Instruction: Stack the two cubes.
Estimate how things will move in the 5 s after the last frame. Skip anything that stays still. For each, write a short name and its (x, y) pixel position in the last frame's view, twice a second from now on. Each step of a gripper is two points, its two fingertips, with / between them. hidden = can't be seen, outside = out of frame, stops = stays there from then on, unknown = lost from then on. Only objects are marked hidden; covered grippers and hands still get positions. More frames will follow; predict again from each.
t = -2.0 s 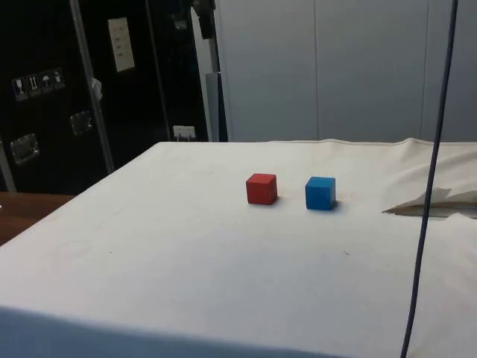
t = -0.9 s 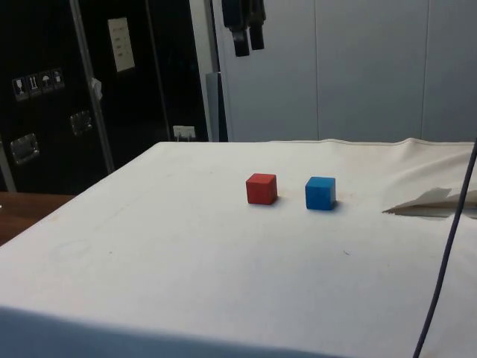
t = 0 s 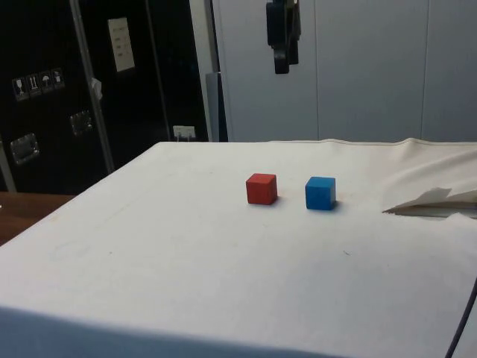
robot gripper: (282, 72)/(292, 63) (290, 88)/(300, 76) (298, 103)/(308, 90) (305, 119)/(315, 105) (308, 138)/(320, 124) (310, 157)/(324, 141) (310, 174)/(324, 157) (312, 185)/(325, 167) (315, 191)/(327, 173) (316, 198)/(327, 181) (317, 198)/(325, 184)

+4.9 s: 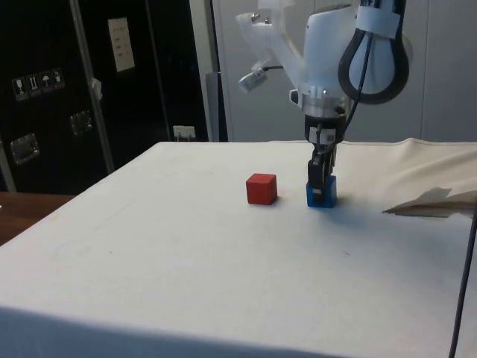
blue cube: (321, 191) (316, 179) (311, 163) (302, 141) (291, 120) (280, 116) (269, 117) (259, 120) (259, 137) (260, 151) (261, 160)
robot gripper: (317, 201)/(326, 186) (313, 189)/(321, 175) (307, 172)/(315, 160) (297, 149)/(305, 138) (287, 129)/(295, 118) (276, 125)/(284, 115) (264, 126)/(273, 115) (254, 129)/(264, 118) (254, 146)/(264, 135) (255, 160)/(264, 149) (255, 170)/(265, 158)

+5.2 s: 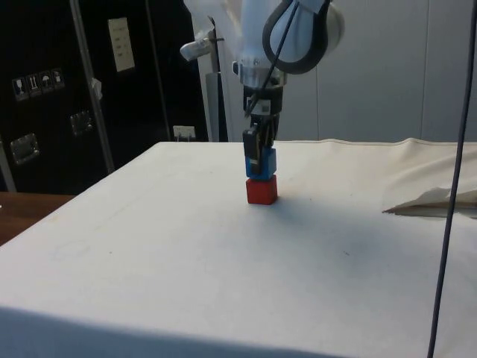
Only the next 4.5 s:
robot gripper: (256, 173)/(265, 161) (257, 175)/(267, 163) (255, 174)/(265, 162) (254, 173)/(263, 161) (252, 172)/(262, 160) (254, 173)/(264, 161) (255, 174)/(265, 162) (253, 173)/(266, 159) (249, 165)/(266, 149) (244, 148)/(262, 133)

